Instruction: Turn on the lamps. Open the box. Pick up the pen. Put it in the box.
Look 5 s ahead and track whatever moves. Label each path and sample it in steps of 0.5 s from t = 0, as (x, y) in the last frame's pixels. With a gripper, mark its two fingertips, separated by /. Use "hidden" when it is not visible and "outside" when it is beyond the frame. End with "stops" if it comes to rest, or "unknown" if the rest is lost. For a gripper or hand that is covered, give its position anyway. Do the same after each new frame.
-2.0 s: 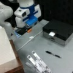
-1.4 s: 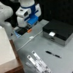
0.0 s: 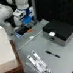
gripper: (23, 27)/(29, 22) (21, 27)/(27, 23) (22, 28)/(27, 24) (27, 30)/(28, 29) (29, 32)/(29, 32) (30, 34)/(30, 34) (31, 37)/(31, 37) (31, 37)/(31, 37) (31, 38)/(31, 38) (31, 38)/(31, 38) (30, 39)/(30, 39)

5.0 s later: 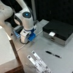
gripper: (30, 39)/(30, 39) (30, 38)/(30, 38) (30, 35)/(30, 35) (30, 33)/(30, 33) (30, 32)/(30, 32) (29, 31)/(30, 30) (27, 31)/(33, 27) (31, 31)/(37, 25) (39, 29)/(45, 24) (43, 32)/(48, 26) (47, 35)/(53, 28)

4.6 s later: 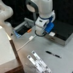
gripper: (43, 33)/(49, 27) (47, 36)/(53, 29) (49, 41)/(54, 33) (50, 42)/(54, 34) (50, 41)/(55, 33) (50, 40)/(54, 32) (48, 36)/(52, 29) (47, 35)/(52, 28) (47, 36)/(52, 28) (48, 36)/(53, 29) (49, 37)/(54, 29)

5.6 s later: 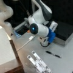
black box lid: (59, 28) (59, 28) (59, 28) (59, 28) (59, 28) (60, 25) (61, 23) (61, 20) (63, 18) (64, 16) (65, 15)
gripper: (50, 38)/(55, 30) (52, 35)/(53, 33) (53, 34)/(54, 33) (53, 33)/(54, 32) (54, 32)/(54, 31) (55, 30)/(55, 29) (57, 24)/(57, 23) (58, 20)/(59, 18) (61, 14)/(61, 13) (64, 11)/(64, 9) (66, 8)/(67, 7)

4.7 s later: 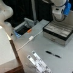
black box lid: (64, 15) (65, 14) (66, 14) (67, 14) stops
gripper: (65, 9)/(65, 8) (67, 7)/(68, 6) (68, 10)/(72, 2) (68, 9)/(72, 0) (67, 9)/outside (64, 13)/(69, 3) (60, 20)/(66, 11) (57, 27)/(61, 19) (53, 33)/(58, 26) (51, 40)/(55, 33) (49, 44)/(52, 37)

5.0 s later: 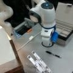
gripper: (49, 44)/(52, 37) (49, 47)/(50, 39) (51, 50)/(49, 43) (53, 53)/(49, 46) (55, 56)/(51, 49) (55, 58)/(51, 50) (55, 58)/(51, 51) (55, 59)/(51, 51) (54, 57)/(52, 53) (53, 55)/(53, 54) (53, 54)/(53, 53)

